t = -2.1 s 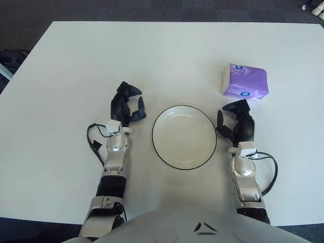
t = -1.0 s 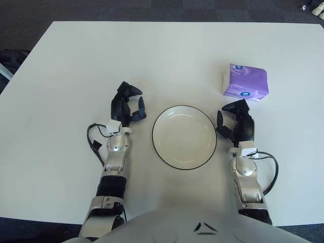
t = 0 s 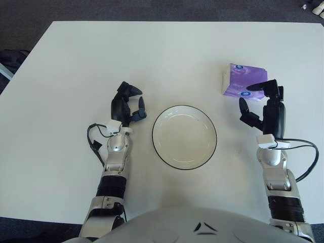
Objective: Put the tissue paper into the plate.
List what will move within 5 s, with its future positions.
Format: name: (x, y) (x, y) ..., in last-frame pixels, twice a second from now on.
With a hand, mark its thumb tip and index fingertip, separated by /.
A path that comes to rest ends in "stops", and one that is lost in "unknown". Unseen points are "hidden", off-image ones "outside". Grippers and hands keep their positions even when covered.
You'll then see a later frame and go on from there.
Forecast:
right robot hand: (241, 98)/(247, 88) (249, 86)/(269, 50) (245, 78)/(274, 25) (244, 76)/(265, 19) (239, 80)/(245, 26) (235, 87)/(236, 40) (231, 91)/(231, 48) (229, 98)/(228, 57) (225, 99)/(228, 58) (225, 95)/(226, 64) (226, 93)/(225, 69)

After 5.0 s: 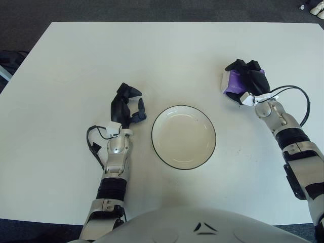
purple tissue pack: (244, 82) (243, 81) (236, 79) (225, 75) (216, 72) (202, 80) (194, 95) (191, 112) (195, 117) (186, 124) (186, 134)
right robot hand: (226, 93)/(225, 69) (229, 86)/(232, 66) (226, 79)/(232, 61) (216, 75)/(223, 55) (209, 79)/(211, 56) (199, 94)/(192, 72) (197, 112)/(182, 94) (200, 129)/(180, 116) (205, 134)/(183, 123) (197, 138)/(164, 106) (201, 141)/(163, 98)

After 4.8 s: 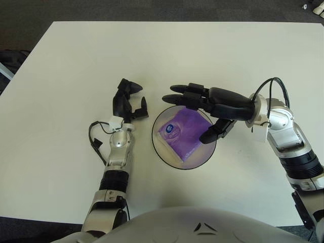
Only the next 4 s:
right robot hand: (200, 140)/(163, 98) (204, 142)/(163, 98) (202, 140)/(164, 95) (220, 96)/(212, 46) (226, 99)/(220, 59) (233, 103)/(228, 72) (237, 106)/(234, 84) (234, 108)/(230, 90) (232, 111)/(227, 96)

